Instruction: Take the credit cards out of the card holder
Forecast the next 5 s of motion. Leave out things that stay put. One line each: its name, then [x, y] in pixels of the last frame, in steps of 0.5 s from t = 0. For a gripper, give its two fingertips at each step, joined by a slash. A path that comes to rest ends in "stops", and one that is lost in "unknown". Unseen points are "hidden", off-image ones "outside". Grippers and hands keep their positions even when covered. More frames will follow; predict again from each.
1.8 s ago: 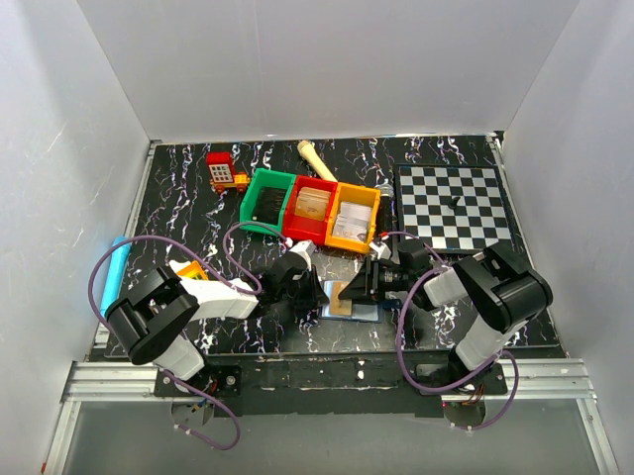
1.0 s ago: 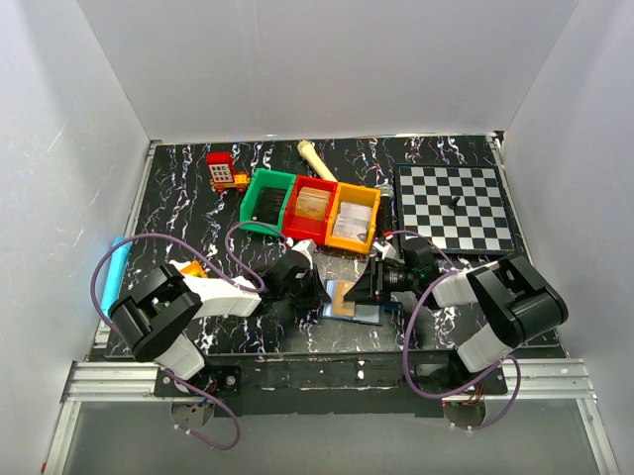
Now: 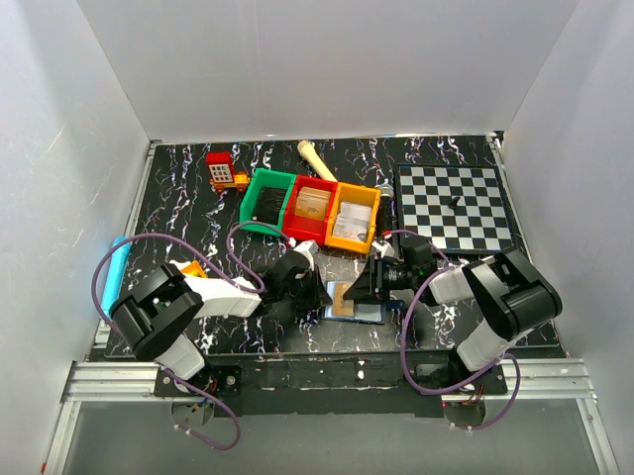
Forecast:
gold credit card: [344, 299] [346, 300] [346, 300] [347, 301] [350, 301] [353, 302] [357, 303] [357, 303] [358, 303] [360, 303] [367, 303]
robot's right gripper: [343, 295]/[347, 298] [341, 295]/[345, 299] [338, 296]/[343, 300] [341, 299]/[345, 301] [346, 300]/[349, 302] [349, 301]/[353, 303] [353, 302]/[356, 304] [356, 303]/[359, 304] [359, 303]/[360, 304] [361, 304]/[361, 304] [370, 306]/[370, 306]

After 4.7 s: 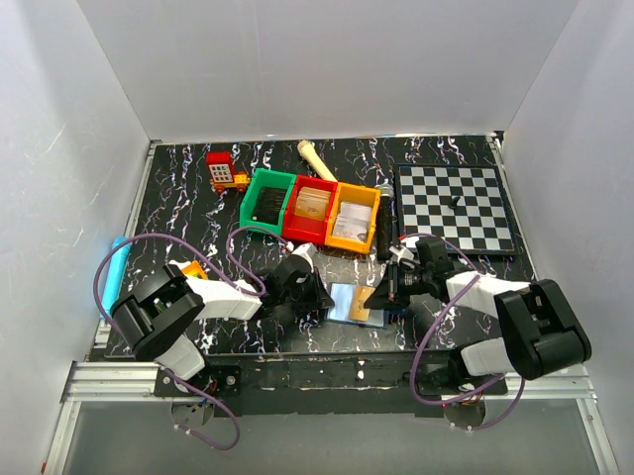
gold credit card: [362, 303] [369, 299] [374, 289] [341, 278] [331, 279] [322, 280] [320, 282] [311, 277] [304, 272] stops
robot's left gripper: [331, 303]/[332, 302] [326, 304]/[330, 303] [327, 282]/[339, 283] [286, 250]/[302, 254] [308, 270]/[311, 278] [311, 274]/[312, 279] [313, 278]/[314, 279] [303, 274]/[303, 275] [297, 267]/[297, 267] stops
robot's right gripper: [364, 304]/[364, 304] [374, 296]/[374, 296] [377, 291]/[377, 291] [344, 282]/[344, 282] [330, 280]/[330, 280] [326, 283]/[326, 283] [323, 287]/[323, 287] [322, 281]/[324, 276] [319, 272]/[321, 269] [316, 268]/[318, 266] [314, 266]/[315, 265]

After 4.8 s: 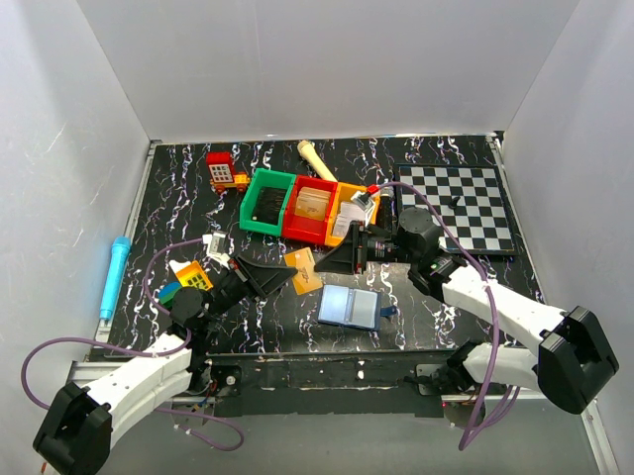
gold credit card: [303, 271] [304, 271] [311, 257] [328, 197] [315, 200] [313, 203] [311, 207] stops
robot's left gripper: [296, 267]/[296, 268] [296, 267]/[296, 268] [288, 263]/[291, 264] [253, 263]/[261, 257] [251, 268]/[260, 263] [251, 273]/[261, 268] [251, 274]/[262, 270] [254, 276]/[265, 272] stops
robot's right gripper: [314, 266]/[315, 265] [314, 266]/[314, 266] [320, 254]/[320, 254] [337, 203]/[337, 203] [319, 196]/[319, 196] [311, 204]/[311, 204] [308, 205]/[308, 205] [311, 206]/[311, 206] [310, 212]/[310, 212] stops

